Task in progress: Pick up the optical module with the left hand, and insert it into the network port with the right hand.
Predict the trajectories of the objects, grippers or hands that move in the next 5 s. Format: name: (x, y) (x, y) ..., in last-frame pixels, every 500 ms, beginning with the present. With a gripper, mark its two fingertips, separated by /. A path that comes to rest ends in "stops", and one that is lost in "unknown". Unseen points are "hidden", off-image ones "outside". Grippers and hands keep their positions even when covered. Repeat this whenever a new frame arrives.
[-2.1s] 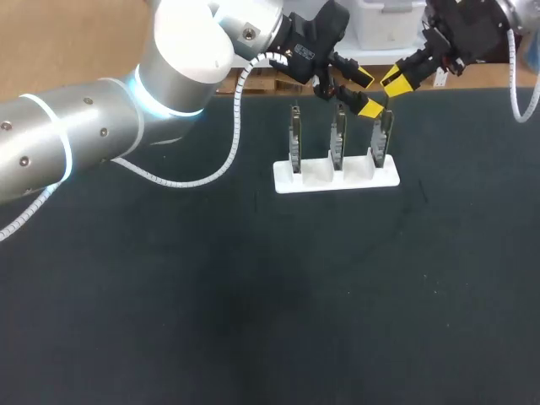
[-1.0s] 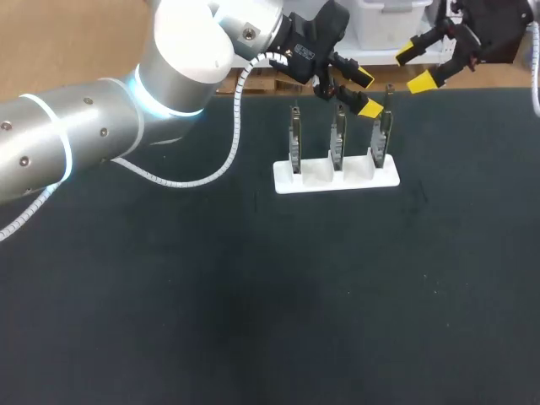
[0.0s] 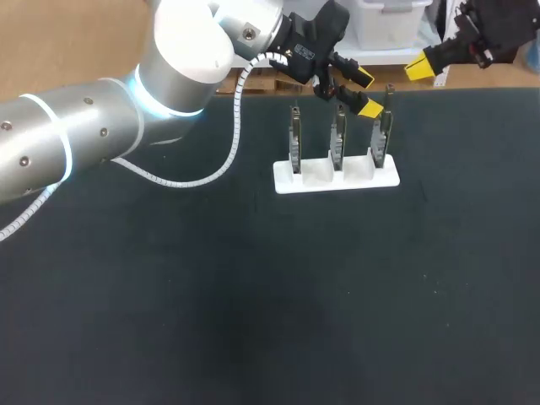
small metal optical module: (388, 99) (388, 99) (388, 99) (388, 100) (388, 104) (388, 108) stops
robot's right gripper: (407, 74)/(407, 74) (393, 78)/(393, 77) (384, 79)/(383, 78) (382, 82)/(382, 82) (383, 90)/(383, 90) (385, 96)/(385, 96) stops

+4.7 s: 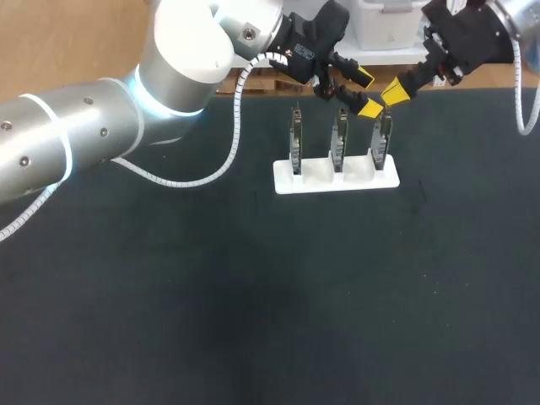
robot's right gripper: (385, 101)/(385, 101) (384, 99)/(384, 99) (390, 98)/(390, 98) (390, 98)/(389, 97) (388, 94)/(387, 94) (384, 90)/(384, 90) (382, 93)/(382, 93) (382, 91)/(382, 91) (384, 90)/(384, 90) (384, 94)/(384, 93) (385, 96)/(384, 96)

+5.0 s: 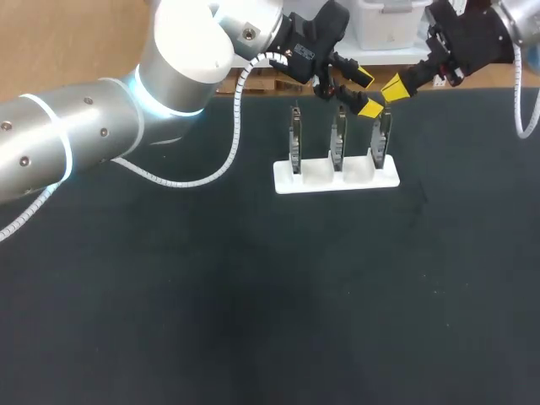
robot's right gripper: (385, 96)/(384, 96) (385, 98)/(385, 98) (384, 98)/(384, 98) (383, 97)/(383, 97) (382, 96)/(382, 96) (384, 95)/(384, 95) (385, 92)/(385, 92) (392, 81)/(392, 81) (414, 79)/(414, 78) (418, 82)/(418, 82) (418, 87)/(416, 79)

